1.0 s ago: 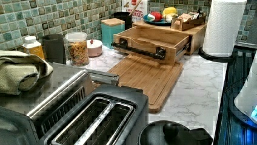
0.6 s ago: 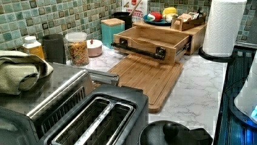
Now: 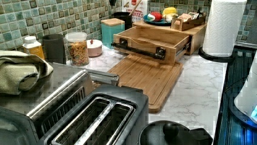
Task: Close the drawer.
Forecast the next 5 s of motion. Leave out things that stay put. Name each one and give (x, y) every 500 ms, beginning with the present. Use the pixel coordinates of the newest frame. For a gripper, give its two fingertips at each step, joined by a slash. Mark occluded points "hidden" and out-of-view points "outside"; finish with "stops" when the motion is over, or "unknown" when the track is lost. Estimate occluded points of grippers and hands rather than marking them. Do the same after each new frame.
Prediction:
wooden drawer with black handle: (150, 44) (150, 44) (150, 44) (150, 44) (150, 44) (150, 44) (151, 43) (152, 43) (157, 40) (165, 36) (167, 36)
black robot gripper: (112, 5)/(114, 6) (114, 16)/(116, 17) (116, 27)/(118, 27) (117, 41)/(119, 41) (125, 50)/(127, 51) (127, 52)/(130, 53) (128, 53)/(131, 53) (130, 52)/(132, 52) (136, 48)/(139, 48) (147, 41)/(150, 42) (151, 40)/(154, 40)

